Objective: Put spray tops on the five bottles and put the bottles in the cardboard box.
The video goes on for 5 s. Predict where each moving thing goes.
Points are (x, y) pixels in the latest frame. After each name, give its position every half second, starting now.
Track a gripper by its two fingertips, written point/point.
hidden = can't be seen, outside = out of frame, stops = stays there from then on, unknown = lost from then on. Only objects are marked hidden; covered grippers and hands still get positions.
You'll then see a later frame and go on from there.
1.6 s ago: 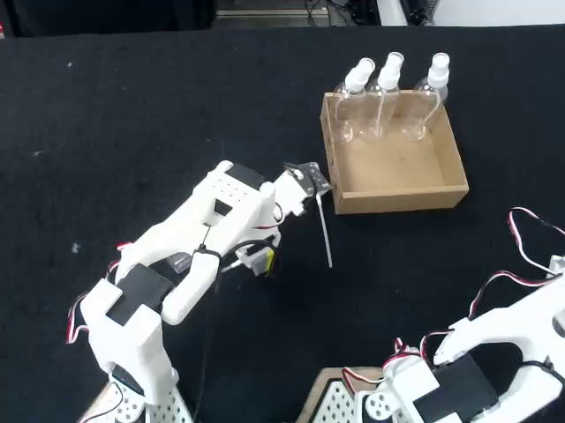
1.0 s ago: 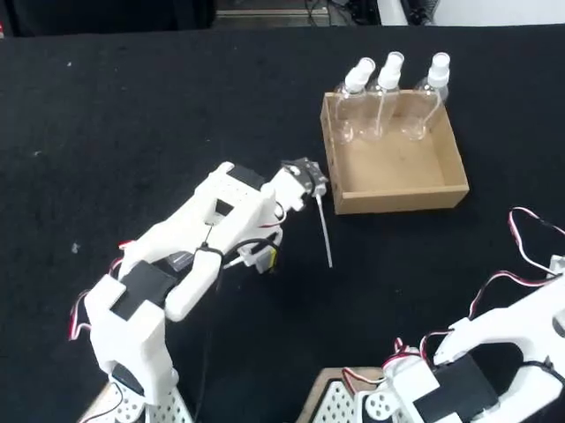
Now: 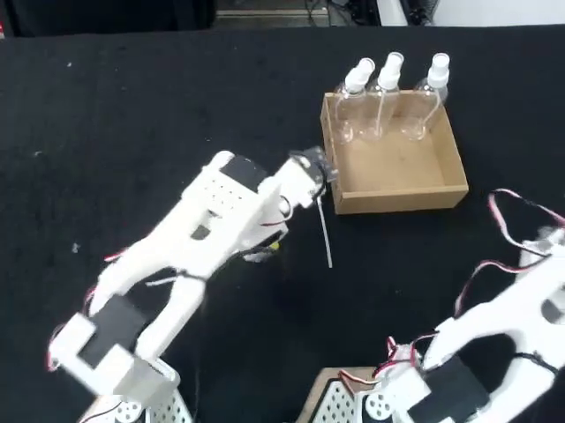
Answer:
white spray top with tube: (212, 268) (236, 157) (246, 88) (229, 86) (277, 143) (306, 134) (313, 143) (319, 152) (318, 167) (316, 174) (315, 174)
clear plastic bottle: hidden hidden (331, 195) (317, 206) stops
left gripper: (271, 240)/(278, 248) (256, 132)/(277, 141) (239, 63)/(272, 71) (212, 61)/(255, 63) (258, 115)/(309, 126) (293, 106)/(336, 116) (304, 117)/(340, 128) (314, 129)/(344, 140) (296, 125)/(340, 140) (273, 114)/(324, 127) (239, 83)/(294, 91)
right gripper: (532, 270)/(556, 280) (398, 216)/(434, 216) (306, 186)/(352, 181) (290, 193)/(340, 187) stops

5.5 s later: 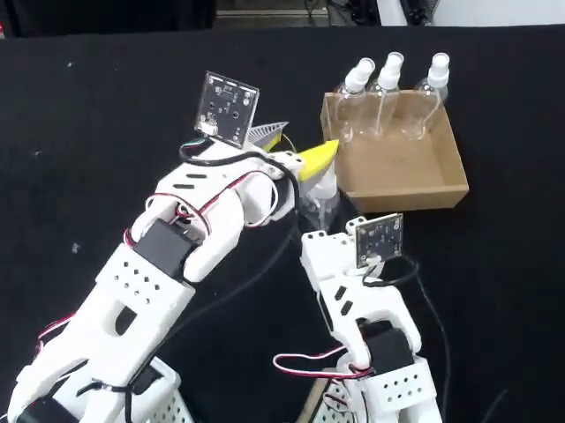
white spray top with tube: (320, 181) (320, 185) (343, 185) (478, 171) (555, 159) (558, 174) hidden hidden hidden hidden hidden
clear plastic bottle: (319, 211) (318, 211) (341, 216) (471, 208) (539, 191) (542, 203) (543, 211) (544, 216) (545, 221) (555, 214) (556, 212)
left gripper: (290, 123)/(339, 140) (273, 105)/(323, 123) (166, 98)/(223, 104) (194, 174)/(238, 183) (196, 182)/(239, 191) stops
right gripper: (291, 195)/(340, 189) (291, 195)/(340, 189) (314, 196)/(364, 194) (446, 174)/(500, 190) (518, 164)/(561, 187) (526, 177)/(562, 199) (530, 185)/(562, 206) (533, 190)/(562, 209) (535, 195)/(561, 211) (544, 188)/(563, 202) (543, 185)/(563, 201)

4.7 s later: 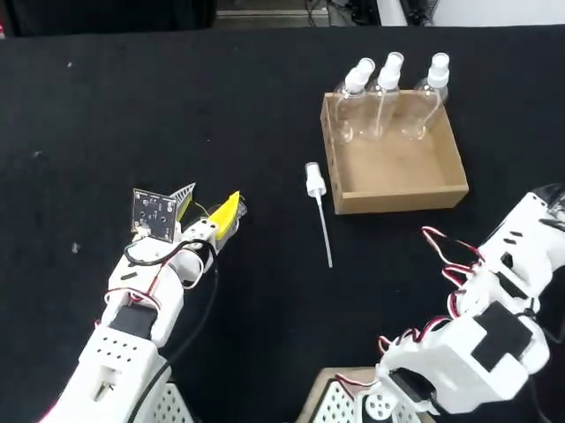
white spray top with tube: hidden hidden hidden hidden hidden hidden (550, 172) (496, 127) (442, 81) (399, 95) (371, 106)
clear plastic bottle: (559, 211) (553, 212) (548, 212) (543, 213) (543, 213) (543, 212) (535, 199) (485, 157) (435, 115) (393, 128) (366, 138)
right gripper: (547, 185)/(563, 198) (540, 186)/(563, 203) (533, 186)/(562, 208) (526, 190)/(562, 214) (532, 183)/(562, 209) (534, 180)/(562, 205) (524, 171)/(553, 194) (470, 129)/(507, 146) (415, 87)/(462, 99) (373, 104)/(416, 111) (346, 116)/(388, 120)

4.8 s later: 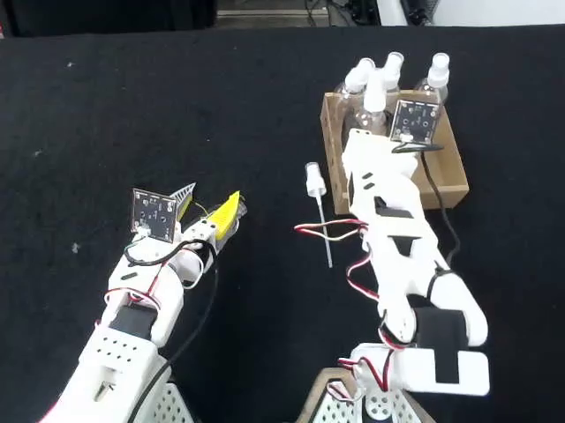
white spray top with tube: (373, 104) (369, 108) (366, 113) (364, 119) (364, 126) stops
clear plastic bottle: (367, 137) (364, 141) (361, 145) (360, 150) (359, 156) stops
right gripper: (348, 115)/(389, 119) (345, 117)/(386, 122) (341, 120)/(383, 124) (341, 125)/(382, 129) (342, 132)/(383, 136) (339, 130)/(386, 135) (338, 123)/(386, 128) (352, 132)/(392, 135) (365, 141)/(397, 143) (409, 140)/(420, 145) (404, 137)/(416, 143)

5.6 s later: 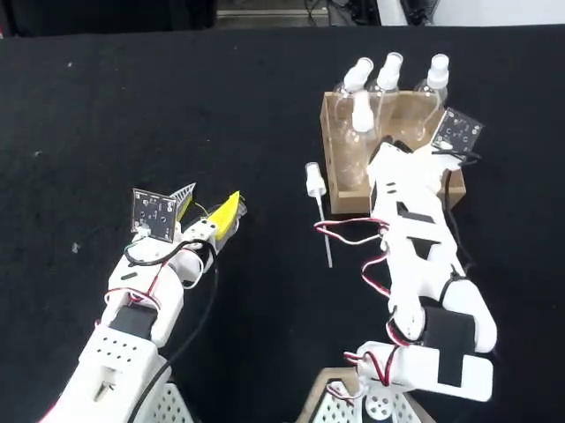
clear plastic bottle: (203, 237) (203, 237) (203, 237) (203, 237) (203, 237) (212, 246) (222, 255) (220, 253) (238, 262) (271, 275) (294, 283)
left gripper: (196, 182)/(239, 191) (196, 182)/(239, 191) (192, 182)/(236, 190) (170, 180)/(219, 187) (151, 189)/(195, 197) (179, 226)/(212, 238) (187, 240)/(217, 254) (157, 238)/(188, 248) (175, 252)/(207, 262) (195, 256)/(227, 268) (190, 249)/(224, 259)
right gripper: (387, 136)/(397, 141) (387, 136)/(397, 141) (387, 136)/(397, 142) (388, 140)/(399, 144) (374, 143)/(385, 145) (361, 146)/(372, 148) (316, 173)/(331, 171) (264, 223)/(285, 213) (253, 242)/(278, 231) (268, 231)/(300, 226) (281, 235)/(317, 233)

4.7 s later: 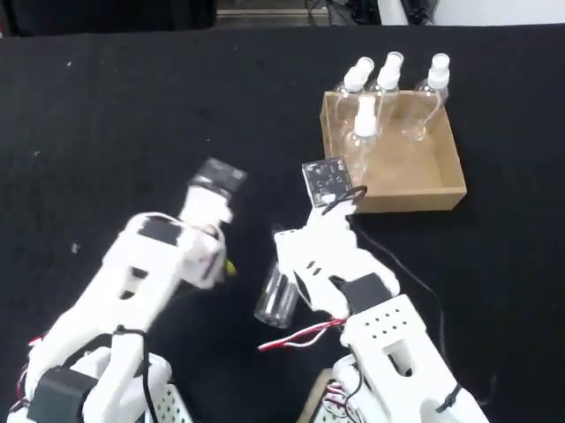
clear plastic bottle: (284, 280) (300, 285) (315, 290) (301, 294) (287, 297) (289, 293) (294, 287) (300, 282) (354, 282) (434, 287) (453, 293)
left gripper: (202, 257)/(235, 271) (182, 244)/(217, 252) (162, 230)/(200, 233) (156, 229)/(193, 231) (150, 228)/(187, 229) (146, 228)/(183, 228) (142, 228)/(179, 228) (140, 228)/(177, 227) (140, 228)/(177, 227) (147, 228)/(185, 229) (186, 223)/(223, 229)
right gripper: (275, 226)/(309, 224) (286, 241)/(323, 239) (298, 256)/(336, 255) (282, 268)/(321, 261) (266, 280)/(305, 267) (267, 283)/(307, 271) (272, 285)/(313, 274) (279, 287)/(317, 271) (335, 287)/(368, 265) (414, 290)/(449, 271) (435, 296)/(469, 279)

